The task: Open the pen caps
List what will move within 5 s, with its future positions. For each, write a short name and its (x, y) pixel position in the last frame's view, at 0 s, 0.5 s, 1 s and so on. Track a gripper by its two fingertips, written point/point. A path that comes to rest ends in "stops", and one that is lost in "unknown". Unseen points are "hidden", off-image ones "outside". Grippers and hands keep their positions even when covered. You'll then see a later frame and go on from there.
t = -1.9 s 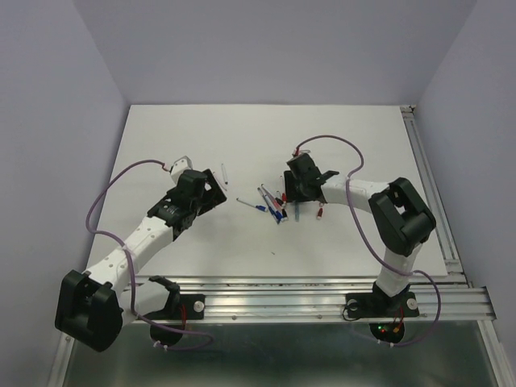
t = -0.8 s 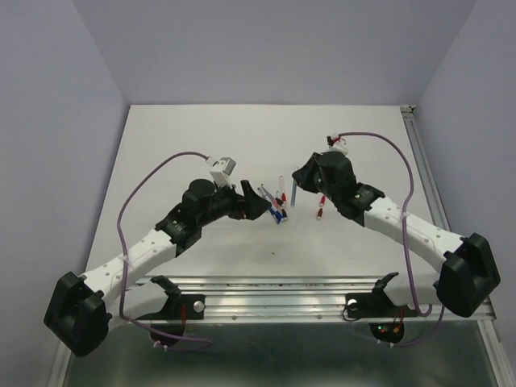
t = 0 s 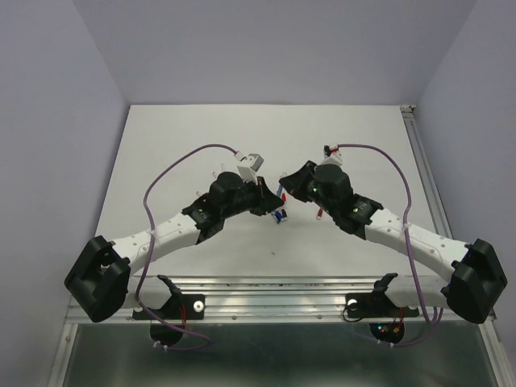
light blue pen: (280, 192) (279, 195) (280, 196) (275, 199) (267, 225) (242, 216) hidden hidden hidden hidden hidden
light blue cap: (284, 177) (283, 180) hidden hidden hidden hidden hidden hidden hidden (332, 219) (332, 219)
robot's left gripper: (282, 201)/(282, 201) (284, 201)/(285, 201) (284, 202)/(285, 202) (280, 205)/(282, 206) (273, 254)/(274, 255) (243, 217)/(245, 216) (223, 208)/(226, 207) (222, 211)/(224, 210) (221, 210)/(223, 209) (213, 209)/(216, 208) (210, 213)/(214, 211)
robot's right gripper: (279, 181)/(280, 182) (276, 180)/(285, 183) (279, 176)/(284, 178) (277, 176)/(279, 176) (317, 116)/(319, 118) (330, 188)/(333, 189) (332, 208)/(335, 209) (332, 213)/(335, 214) (330, 214)/(337, 216) (325, 196)/(349, 206) (320, 197)/(344, 205)

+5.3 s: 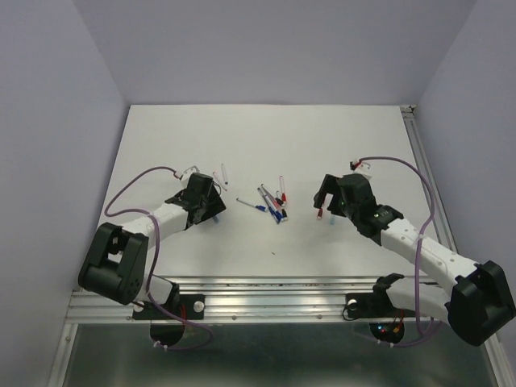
white marker with blue tip: (249, 204) (249, 204) (249, 204) (248, 205) (244, 209) (240, 209) (239, 207) (235, 205) (235, 205) (222, 193) (203, 175)
blue marker cap: (261, 208) (261, 208) (261, 208) (260, 210) (250, 219) (246, 220) (244, 218) hidden hidden hidden hidden
robot's left gripper: (207, 214)/(222, 206) (222, 211)/(244, 200) (237, 205)/(253, 196) (240, 206)/(249, 202) (242, 205)/(243, 204) (238, 203)/(240, 202) (236, 202)/(238, 201) (234, 201)/(235, 200) (228, 205)/(238, 198) (232, 199)/(234, 198) (187, 155)/(188, 153)
robot's right gripper: (316, 196)/(340, 202) (313, 195)/(337, 201) (316, 198)/(341, 204) (318, 197)/(342, 203) (318, 197)/(342, 203) (289, 213)/(308, 212) (242, 225)/(257, 217) (233, 220)/(237, 218) (236, 221)/(237, 220) (234, 221)/(235, 221) (261, 279)/(262, 278)

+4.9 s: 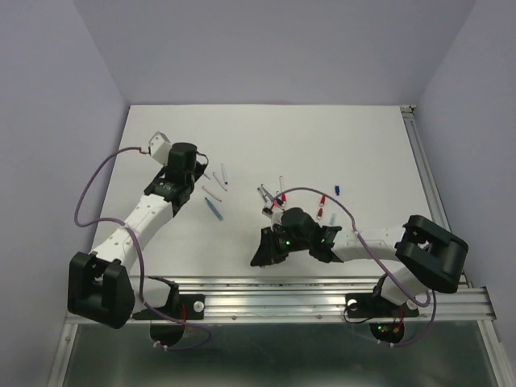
white marker with blue tip: (202, 171) (209, 185) (222, 208) (226, 215) stops
robot's left gripper: (197, 165)/(199, 164) (207, 176)/(209, 175) (224, 208)/(226, 208) (220, 210)/(229, 207) (219, 204)/(243, 196) (212, 201)/(237, 193) stops
robot's right gripper: (251, 263)/(252, 263) (279, 234)/(281, 234) (311, 220)/(314, 220) (311, 220)/(316, 220) (294, 209)/(316, 208) (266, 192)/(282, 186) (268, 197)/(277, 192) (270, 196)/(277, 193) (271, 194)/(276, 192) (272, 197)/(275, 196) (269, 190)/(271, 189)

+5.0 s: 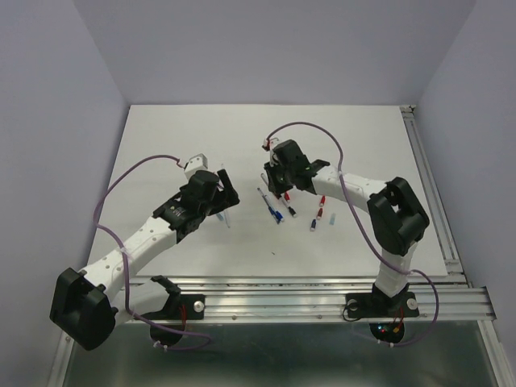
white marker with black tip: (269, 185) (271, 190) (272, 192) (272, 193) (268, 191) (256, 196) (253, 194) (255, 195) (236, 171) (217, 175) (226, 205)
black marker cap: (277, 195) (279, 201) (281, 203) (279, 204) (276, 203) (262, 210) hidden hidden hidden hidden hidden
robot's left gripper: (212, 203)/(236, 194) (214, 202)/(238, 193) (214, 201)/(238, 193) (214, 201)/(238, 192) (229, 192)/(251, 184) (246, 190)/(259, 186) (254, 187)/(254, 187) (251, 185)/(252, 184) (248, 172)/(249, 171) (205, 151)/(207, 150) (229, 201)/(231, 200)
robot's right gripper: (269, 189)/(271, 188) (270, 195)/(272, 194) (270, 195)/(273, 194) (272, 196)/(273, 195) (267, 194)/(268, 194) (254, 199)/(254, 199) (249, 200)/(255, 197) (250, 210)/(251, 209) (260, 225)/(262, 224) (293, 234)/(296, 234) (322, 224)/(324, 224)

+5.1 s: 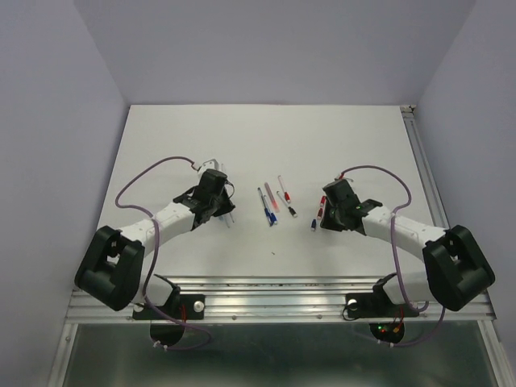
white marker with black tip: (230, 211) (237, 211) (249, 211) (259, 211) stops
white marker with black tip: (285, 202) (285, 202) (285, 202) (285, 202) (285, 202) (284, 202) (264, 201) (256, 198) (248, 190) (212, 152) (226, 192)
black marker cap: (293, 212) (293, 212) (293, 212) (293, 212) (293, 212) (291, 214) (270, 214) hidden hidden hidden hidden
robot's left gripper: (229, 205)/(230, 204) (226, 207)/(234, 204) (222, 200)/(246, 193) (222, 198)/(246, 192) (221, 198)/(245, 192) (221, 197)/(245, 191) (241, 192)/(261, 185) (260, 192)/(260, 192) (255, 190)/(257, 190) (206, 137)/(207, 136) (231, 195)/(232, 194)
robot's right gripper: (323, 224)/(325, 225) (321, 225)/(331, 227) (307, 209)/(328, 210) (286, 209)/(302, 204) (286, 210)/(296, 206) (287, 211)/(289, 210) (263, 209)/(265, 208) (253, 207)/(258, 205) (249, 216)/(250, 215) (263, 262)/(265, 261) (316, 221)/(318, 221)

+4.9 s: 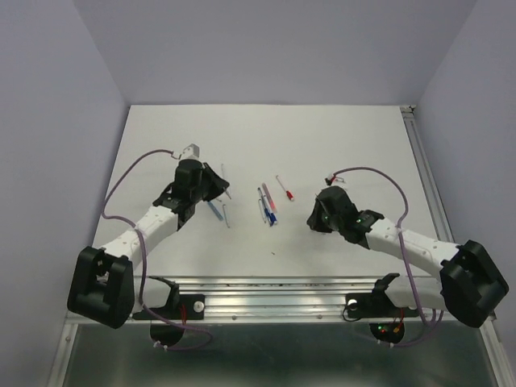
white marker with black tip: (224, 189) (236, 210) (257, 208) stops
white marker with red tip: (283, 186) (283, 186) (283, 186) (283, 186) (285, 186) (275, 191) (264, 196) (254, 201) (251, 201) (231, 187) (213, 178)
red marker cap: (289, 196) (289, 196) (289, 196) (289, 196) (289, 197) (279, 203) (270, 209) (260, 214) (256, 214) (266, 228) (291, 238)
robot's left gripper: (225, 184)/(227, 183) (231, 208)/(237, 206) (228, 208)/(243, 203) (228, 197)/(251, 190) (225, 201)/(248, 194) (226, 200)/(249, 194) (241, 198)/(263, 192) (259, 194)/(259, 194) (252, 193)/(254, 193) (196, 145)/(198, 144) (219, 178)/(220, 177)
robot's right gripper: (307, 223)/(309, 223) (333, 227)/(336, 228) (326, 230)/(341, 234) (293, 203)/(318, 202) (285, 194)/(301, 191) (293, 199)/(295, 198) (263, 209)/(264, 208) (251, 216)/(258, 212) (249, 225)/(250, 224) (258, 272)/(259, 271) (292, 245)/(295, 245)

